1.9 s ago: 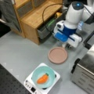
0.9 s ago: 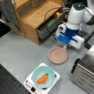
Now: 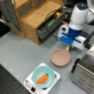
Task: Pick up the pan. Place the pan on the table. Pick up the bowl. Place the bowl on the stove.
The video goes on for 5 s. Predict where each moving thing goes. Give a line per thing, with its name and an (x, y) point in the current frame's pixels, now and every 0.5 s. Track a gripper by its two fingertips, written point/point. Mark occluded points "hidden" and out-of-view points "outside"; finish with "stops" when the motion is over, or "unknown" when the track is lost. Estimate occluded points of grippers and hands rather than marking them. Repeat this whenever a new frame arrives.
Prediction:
pink pan with white handle: (62, 56) (59, 50) (57, 46) (57, 44) (58, 42) (57, 40) (56, 39) (54, 38) (53, 37) (51, 37) (49, 37)
gripper: (67, 47)/(70, 48) (67, 44)/(70, 45) (62, 34)/(64, 35) (62, 34)/(64, 35) (63, 31)/(65, 32) (62, 30)/(65, 31) (61, 29)/(64, 29) (60, 28)/(62, 29) (59, 26)/(61, 27) (58, 26)/(61, 27) (56, 25)/(58, 26)

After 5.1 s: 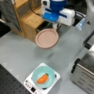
pink pan with white handle: (48, 37) (46, 37) (44, 37) (35, 39) (26, 41) (21, 47) (17, 52) (17, 56) (19, 60) (21, 62) (21, 62)
gripper: (55, 25)/(58, 26) (53, 25)/(56, 27) (51, 26)/(53, 27) (42, 27)/(45, 28) (34, 28)/(37, 30) (28, 32)/(31, 34) (24, 39)/(27, 41) (24, 44)/(26, 45) (25, 48)/(27, 49) (27, 50)/(29, 51) (28, 51)/(30, 52)

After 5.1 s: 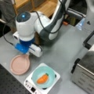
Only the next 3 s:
pink pan with white handle: (22, 62) (22, 63) (23, 64) stops
gripper: (28, 51)/(30, 52) (29, 52)/(31, 53) (27, 51)/(35, 56) (26, 50)/(35, 56) (26, 48)/(35, 54) (27, 42)/(37, 48) (35, 31)/(45, 38)

